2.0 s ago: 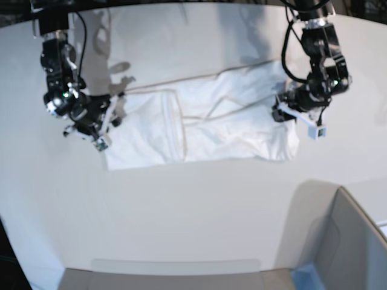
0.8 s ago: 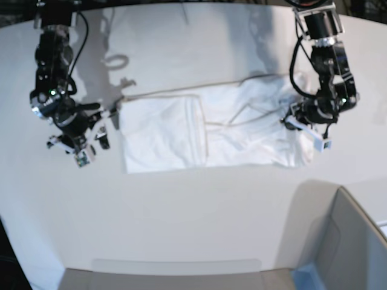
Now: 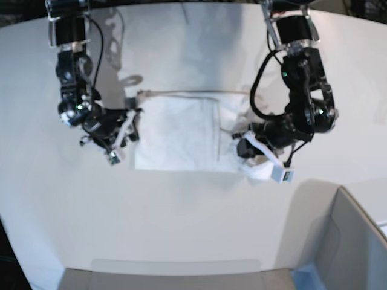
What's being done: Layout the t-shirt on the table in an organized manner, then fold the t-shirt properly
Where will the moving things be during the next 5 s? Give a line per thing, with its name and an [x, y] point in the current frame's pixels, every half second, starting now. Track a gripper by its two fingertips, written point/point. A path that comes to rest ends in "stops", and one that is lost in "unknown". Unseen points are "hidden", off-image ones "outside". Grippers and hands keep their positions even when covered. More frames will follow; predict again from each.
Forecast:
white t-shirt: [201, 133] [192, 135] [188, 133] [185, 130] [184, 130] [184, 130] [181, 130] [179, 131] [177, 131] stops
robot's left gripper: [241, 151]/[239, 150] [190, 151]/[188, 151] [182, 146]/[177, 146] [152, 155]/[143, 154] [180, 140]/[173, 139] [158, 108]/[152, 106] [127, 103]/[121, 101] [163, 141]/[157, 138] [188, 136]/[182, 134] [192, 158]/[186, 157] [193, 166]/[187, 165]
robot's right gripper: [132, 140]/[121, 144] [146, 139]/[135, 144] [138, 149]/[127, 154] [110, 159]/[98, 161] [85, 158]/[73, 160] [71, 157]/[68, 157] [59, 161]/[57, 161] [134, 162]/[132, 163] [121, 167]/[119, 167] [124, 137]/[123, 137] [149, 98]/[149, 98]

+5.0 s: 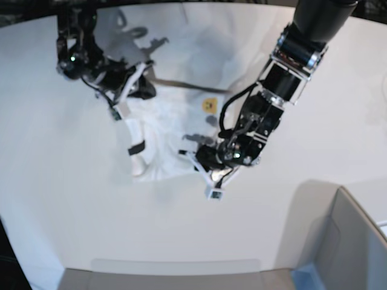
white t-shirt: [177, 129] [189, 127] [195, 102] [201, 106] [206, 109] [235, 136] [278, 144] [289, 138] [282, 131] stops
robot's left gripper: [193, 166]/[187, 165] [227, 141]/[221, 141] [243, 100]/[237, 100] [217, 117]/[210, 115] [179, 87]/[179, 87] [203, 130]/[203, 130] [267, 144]/[267, 144] [256, 126]/[256, 126] [248, 165]/[248, 165] [313, 131]/[313, 131] [296, 60]/[295, 60]
robot's right gripper: [149, 98]/[149, 98] [134, 138]/[133, 139] [169, 172]/[169, 172] [112, 194]/[112, 194] [71, 144]/[71, 144] [72, 143]/[72, 143] [72, 141]/[72, 141] [72, 141]/[72, 141] [87, 164]/[86, 164] [99, 125]/[98, 125] [78, 54]/[77, 54]

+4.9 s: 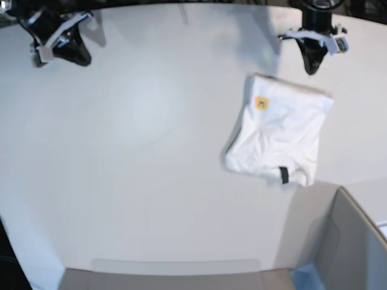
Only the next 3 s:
robot's left gripper: [298, 72]/[298, 72] [291, 9]/[291, 9] outside outside outside outside unknown
robot's right gripper: [84, 69]/[83, 70] [83, 2]/[83, 2] outside outside outside [81, 1]/[81, 1] unknown

